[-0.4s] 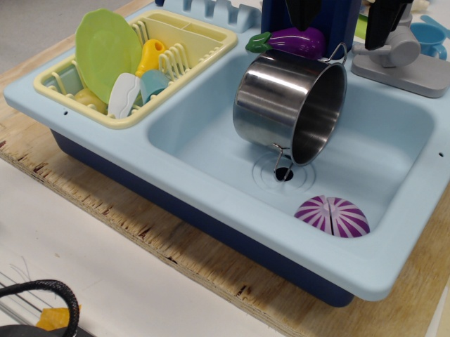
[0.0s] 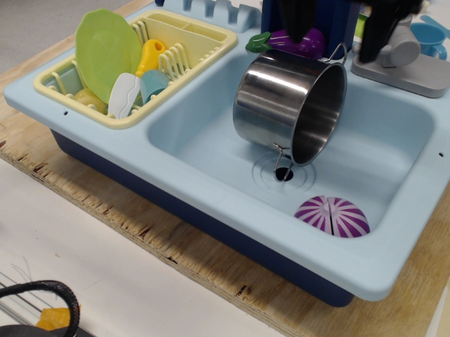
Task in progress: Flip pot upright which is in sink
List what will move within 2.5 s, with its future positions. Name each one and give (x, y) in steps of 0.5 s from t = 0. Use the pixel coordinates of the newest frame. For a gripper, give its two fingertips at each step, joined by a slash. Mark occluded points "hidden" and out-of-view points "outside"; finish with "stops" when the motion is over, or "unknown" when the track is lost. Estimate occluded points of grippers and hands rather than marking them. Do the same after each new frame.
stainless steel pot: (290, 107) (290, 107) (290, 107) (290, 107) (285, 104) (281, 100)
black robot gripper: (297, 41)/(365, 62) (287, 48)/(350, 83) (289, 58)/(346, 98) (281, 62)/(334, 102) (267, 62)/(310, 93) (256, 63)/(290, 86)

